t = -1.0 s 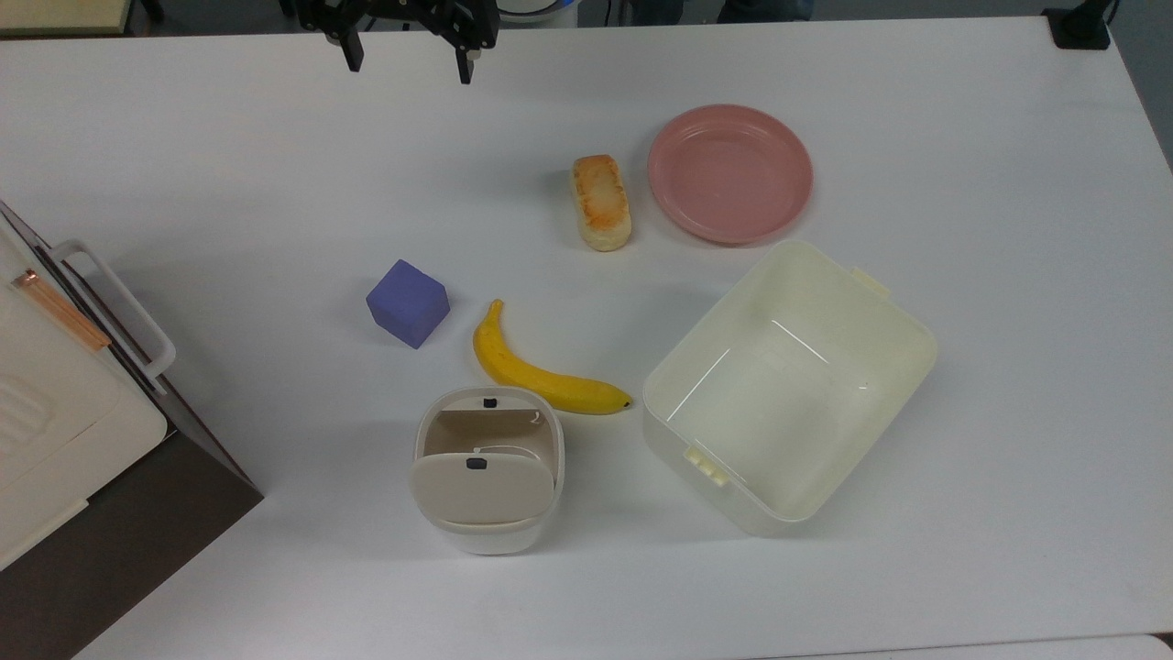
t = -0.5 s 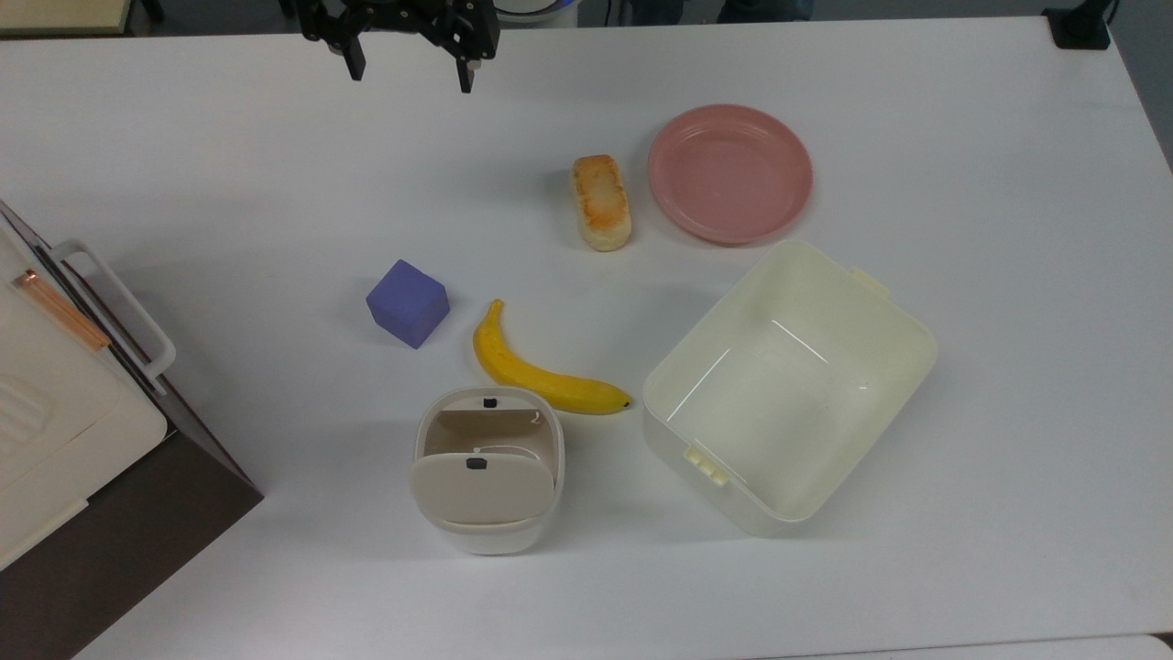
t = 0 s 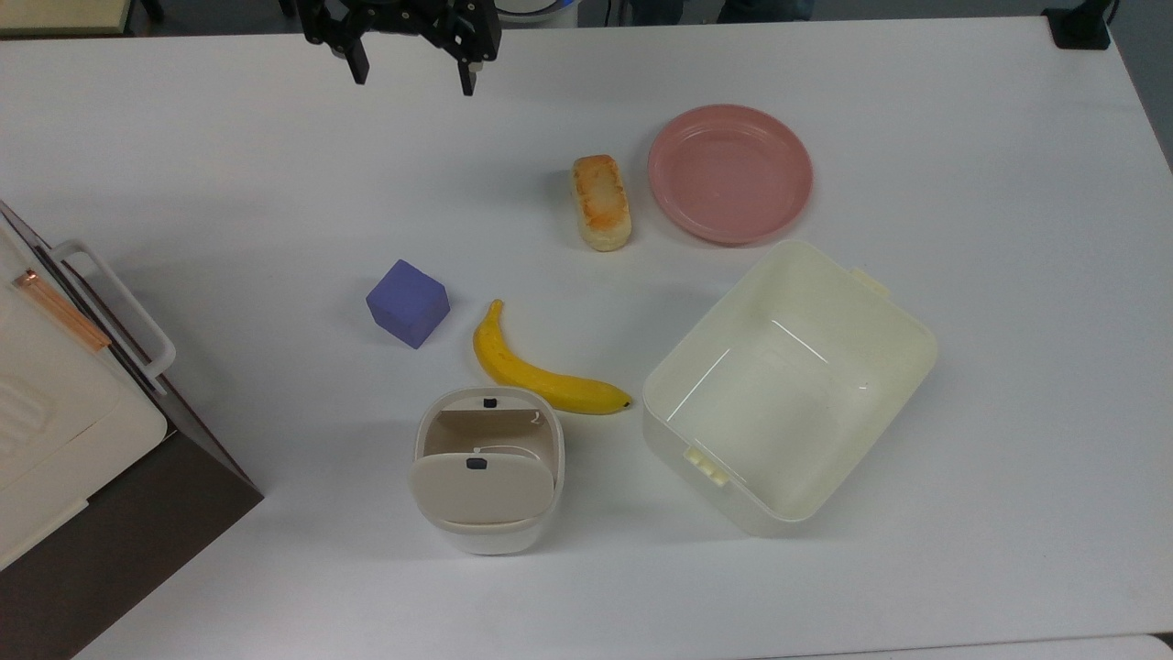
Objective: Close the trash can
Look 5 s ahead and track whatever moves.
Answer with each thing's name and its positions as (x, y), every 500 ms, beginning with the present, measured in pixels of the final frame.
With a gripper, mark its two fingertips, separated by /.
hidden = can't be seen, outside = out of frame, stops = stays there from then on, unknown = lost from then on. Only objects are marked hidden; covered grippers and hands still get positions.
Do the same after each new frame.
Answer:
white trash can lid: (482, 488) (482, 488) (482, 488) (482, 488) (482, 484) (483, 469) (486, 458) stops
gripper: (369, 81)/(467, 91) (413, 136)/(443, 137) (443, 273)/(443, 273) (500, 404)/(501, 404) (472, 455)/(472, 455) (487, 466)/(488, 466) (475, 437)/(475, 437) (480, 432)/(481, 432) (461, 375)/(467, 375) (422, 205)/(479, 206) (343, 61)/(445, 71)

